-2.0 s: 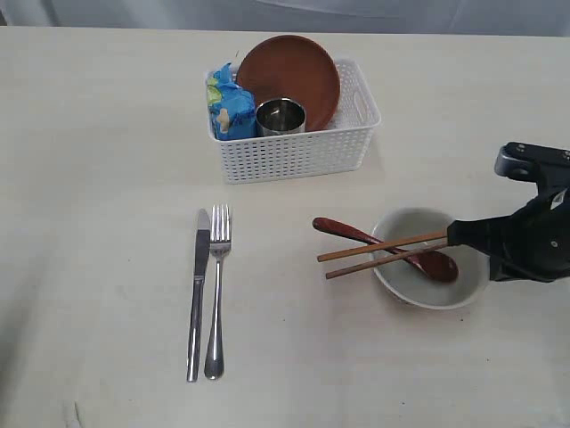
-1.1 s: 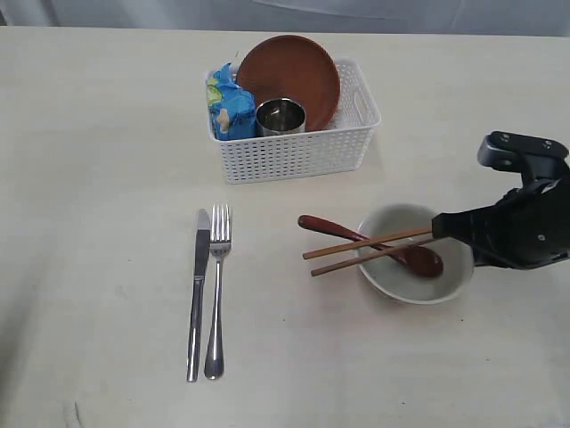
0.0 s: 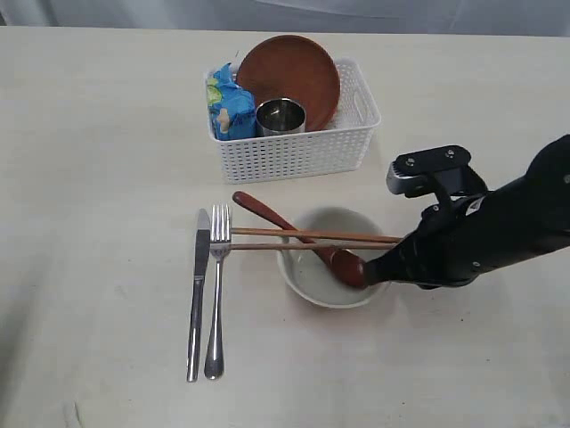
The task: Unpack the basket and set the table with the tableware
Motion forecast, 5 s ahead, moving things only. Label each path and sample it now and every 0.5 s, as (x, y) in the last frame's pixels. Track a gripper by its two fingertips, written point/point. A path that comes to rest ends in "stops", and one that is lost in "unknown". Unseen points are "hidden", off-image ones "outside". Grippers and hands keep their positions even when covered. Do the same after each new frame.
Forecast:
white bowl: (334, 258) (326, 258) (318, 259) stops
white plastic basket: (293, 122) (293, 122) (293, 122) (293, 122) (293, 122) (285, 121) (243, 118) (230, 117) stops
steel cup: (281, 133) (281, 133) (281, 133) (281, 133) (281, 133) (273, 132) (235, 129) (222, 129) (222, 129) (222, 129) (232, 68)
brown round plate: (288, 87) (288, 87) (288, 87) (288, 87) (288, 87) (281, 87) (249, 84) (239, 85) stops
blue chip bag: (232, 111) (232, 111) (232, 111) (232, 111) (232, 111) (225, 110) (186, 104) (174, 103) stops
robot's right gripper: (398, 272)/(398, 272) (384, 297)/(384, 297) (376, 210)/(376, 210) (318, 89)/(358, 86) (358, 65)/(396, 71) (356, 101)/(392, 106) (297, 90)/(331, 100) (242, 76)/(278, 88) (218, 100)/(254, 99) (232, 123)/(248, 122) (243, 94)/(247, 93)

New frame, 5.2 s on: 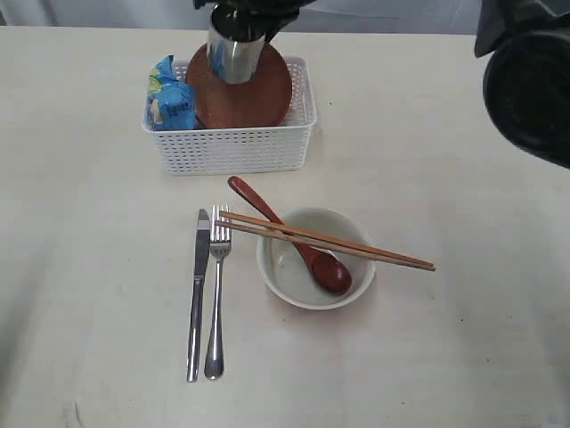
white plastic basket: (230, 117) (230, 117) (230, 117) (198, 115) (155, 111) stops
steel cup: (236, 44) (337, 11) (362, 92) (304, 128) (254, 146) (264, 157) stops
brown round plate: (239, 85) (239, 85) (239, 85) (217, 85) (179, 84) (179, 84) (179, 84) (179, 86) (177, 91) (176, 104) (180, 109)
blue chip bag: (174, 103) (174, 103) (174, 103) (144, 97) (102, 88) (102, 88) (102, 88) (102, 88) (102, 88) (102, 87) (107, 87)
robot's right gripper: (258, 37)/(262, 37) (365, 6)/(370, 6) (382, 87)/(387, 86) (318, 117)/(323, 116) (272, 133)/(276, 132) (269, 150)/(298, 138) (194, 13)/(230, 5) (172, 48)/(204, 37) (181, 72)/(212, 61) (191, 98)/(221, 87) (199, 96)/(230, 86)

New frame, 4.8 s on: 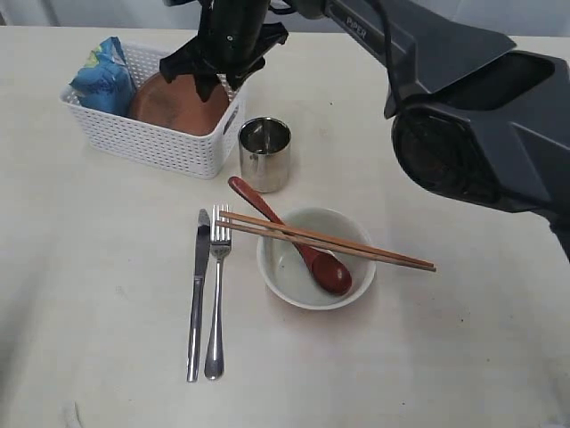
white plastic basket: (156, 111) (161, 111) (165, 111) (163, 113) (154, 117) (151, 118) (170, 112) (170, 112) (170, 112) (166, 114) (161, 117)
brown round plate: (179, 109) (183, 110) (186, 109) (182, 111) (170, 113) (178, 103) (208, 91) (202, 100) (197, 110) (190, 111) (183, 113)
blue chip bag: (105, 87) (110, 87) (115, 87) (112, 88) (100, 91) (101, 93) (149, 103) (138, 98) (126, 93) (120, 93) (114, 94)
robot's right gripper: (201, 96)/(231, 85) (198, 102)/(229, 93) (202, 104)/(240, 89) (199, 109)/(233, 96) (205, 91)/(207, 90) (195, 65)/(197, 64) (215, 39)/(216, 38) (190, 63)/(223, 50) (202, 83)/(234, 76) (210, 90)/(241, 82) (205, 107)/(232, 100)

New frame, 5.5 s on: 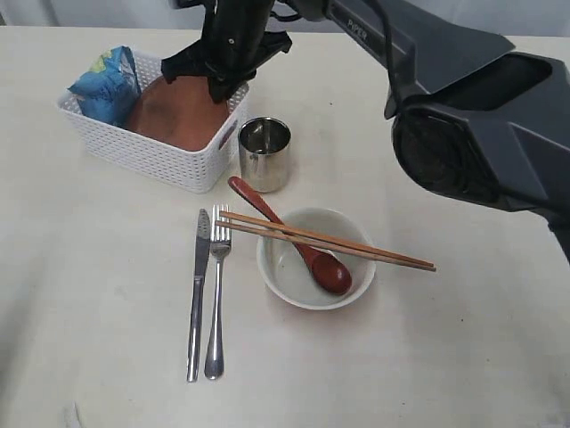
brown round plate: (176, 115) (198, 54) (226, 18) (294, 30) (381, 143) (370, 165) (370, 174) (370, 183) stops
blue chip bag: (108, 95) (125, 99) (149, 111) (164, 119) stops
robot's right gripper: (215, 95)/(222, 93) (228, 15)/(234, 13) outside outside (424, 126)/(431, 127) (414, 149)/(420, 150) (415, 176)/(421, 177) (408, 170)/(434, 174) (333, 54)/(374, 58) (256, 32)/(258, 32) outside

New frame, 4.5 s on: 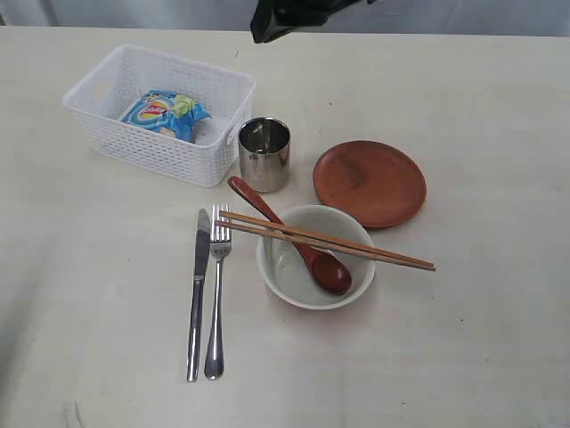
robot's right gripper: (256, 32)/(258, 32) outside outside outside outside outside outside outside outside stops

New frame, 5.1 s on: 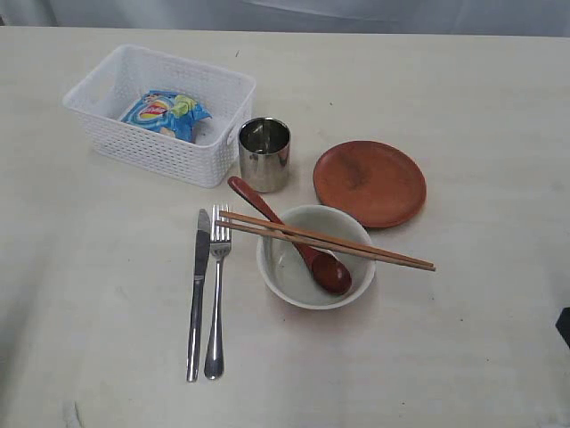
blue chip bag: (164, 119) (164, 119) (164, 119) (164, 119) (164, 119) (164, 120) (160, 119) (157, 100) (185, 43) (343, 55) (387, 129)
robot's left gripper: outside outside outside outside (145, 68)/(191, 80) (150, 101)/(195, 120) (172, 117)/(174, 118) (167, 89)/(168, 90) (205, 25)/(205, 26) (360, 32)/(360, 33) (409, 132)/(410, 133)

